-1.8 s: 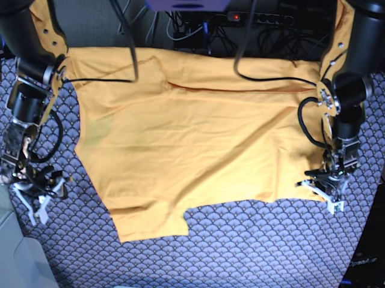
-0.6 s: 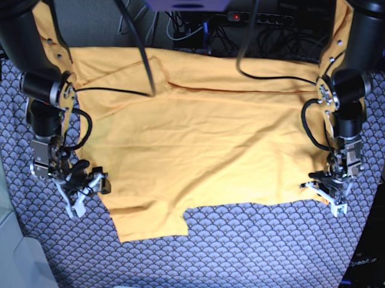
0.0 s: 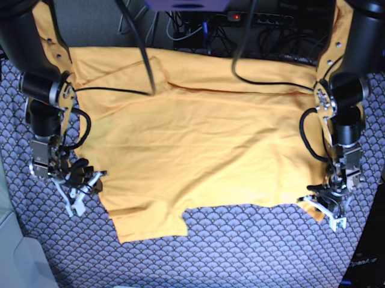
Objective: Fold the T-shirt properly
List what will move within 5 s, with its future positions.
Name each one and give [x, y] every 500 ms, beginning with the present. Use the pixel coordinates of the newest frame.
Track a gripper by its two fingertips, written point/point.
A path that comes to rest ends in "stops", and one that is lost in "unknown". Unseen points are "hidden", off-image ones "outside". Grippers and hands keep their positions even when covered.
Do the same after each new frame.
yellow T-shirt: [194, 136] [190, 137] [186, 138] [183, 139] [182, 135] [183, 128] [186, 120] [189, 114] [191, 111] [193, 108] [193, 106]
robot's left gripper: [316, 207]/[316, 207] [312, 217]/[312, 217] [311, 216]/[310, 217] [309, 208]/[308, 208] [310, 206]/[309, 206] [319, 192]/[318, 192] [324, 178]/[324, 178] [332, 158]/[331, 158] [332, 154]/[331, 154] [333, 148]/[332, 147] [337, 144]/[337, 144]
robot's right gripper: [102, 189]/[101, 189] [90, 195]/[89, 195] [74, 193]/[73, 193] [74, 189]/[74, 189] [71, 182]/[70, 182] [70, 160]/[69, 160] [69, 141]/[68, 142] [64, 127]/[63, 128] [70, 106]/[69, 107] [75, 88]/[74, 89] [78, 76]/[77, 77]

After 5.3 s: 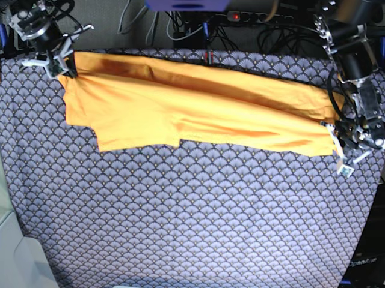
yellow T-shirt: [194, 105] [194, 104] [194, 104] [197, 105] [207, 106] stops
robot's left gripper: [337, 140]/[336, 140] [338, 140]/[337, 140] [349, 143]/[331, 135] [361, 140]/[342, 134] outside/[368, 120] [375, 119]/[356, 119] [378, 138]/[359, 137] outside/[384, 130] outside outside outside
robot's right gripper: [76, 74]/[74, 75] [77, 70]/[75, 71] [80, 69]/[65, 76] [55, 87]/[39, 93] [38, 132]/[23, 138] [73, 129]/[57, 136] [77, 129]/[61, 137] [79, 123]/[64, 131] [103, 114]/[88, 123] [112, 110]/[98, 117] [114, 110]/[100, 117]

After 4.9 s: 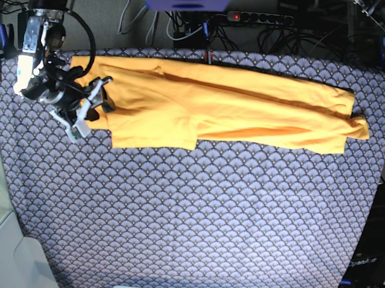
robot's left gripper: outside outside outside outside outside outside [350, 153]/[330, 151] [342, 142]/[333, 140] [336, 133]/[336, 133] [346, 132]/[345, 132] [339, 125]/[339, 125]
robot's right gripper: [113, 109]/[100, 117] [129, 109]/[116, 117] [113, 113]/[112, 113] [101, 112]/[100, 113] [99, 106]/[98, 107] [99, 104]/[98, 104] [103, 96]/[93, 101] [103, 99]/[93, 105] [102, 100]/[92, 105] [101, 103]/[91, 109] [92, 111]/[82, 117]

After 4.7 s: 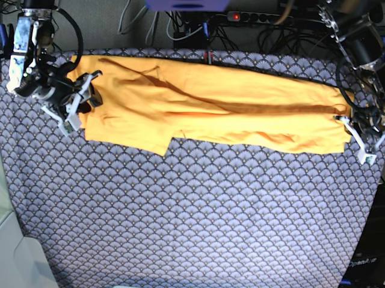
robot's left gripper: [345, 129]/[345, 129] [338, 126]/[338, 126] [340, 126]/[339, 126] [340, 126]/[340, 126] stops
robot's right gripper: [101, 103]/[91, 109] [86, 118]/[76, 124] [87, 141]/[72, 148] [100, 132]/[85, 138] [103, 138]/[101, 139] [105, 135]/[104, 136] [126, 80]/[125, 81] [126, 61]/[126, 62] [109, 75]/[102, 82] [84, 89]/[72, 98] [109, 92]/[97, 101]

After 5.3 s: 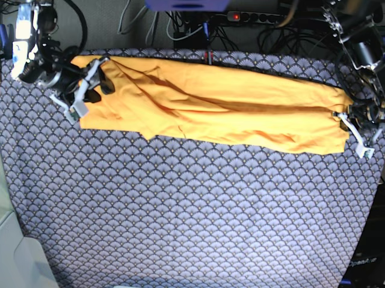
yellow T-shirt: [206, 104] [206, 104] [206, 104] [206, 104] [206, 104] [206, 104] [206, 104] [206, 104] [200, 106] [179, 102] [175, 101]
robot's left gripper: [342, 124]/[342, 124] [351, 122]/[350, 122] [370, 125]/[370, 125] [384, 119]/[368, 121] [357, 123]/[342, 127] [354, 120]/[337, 122] [347, 122]/[330, 125] [332, 121]/[330, 121] [319, 154]/[316, 154] [255, 150]/[252, 148] [241, 137]/[237, 136]

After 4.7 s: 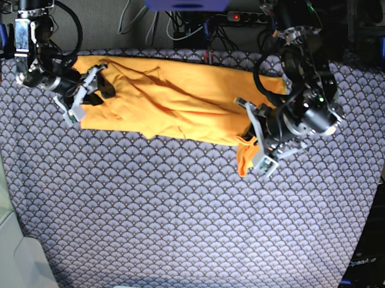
robot's left gripper: [248, 139]/[245, 137] [234, 139]/[231, 139] [198, 117]/[195, 117] [198, 115]/[195, 116] [192, 114]/[189, 116] [198, 112]/[195, 114] [215, 104]/[187, 121] [198, 113]/[181, 125] [234, 117]/[234, 118] [236, 129]/[236, 129] [254, 139]/[253, 139]

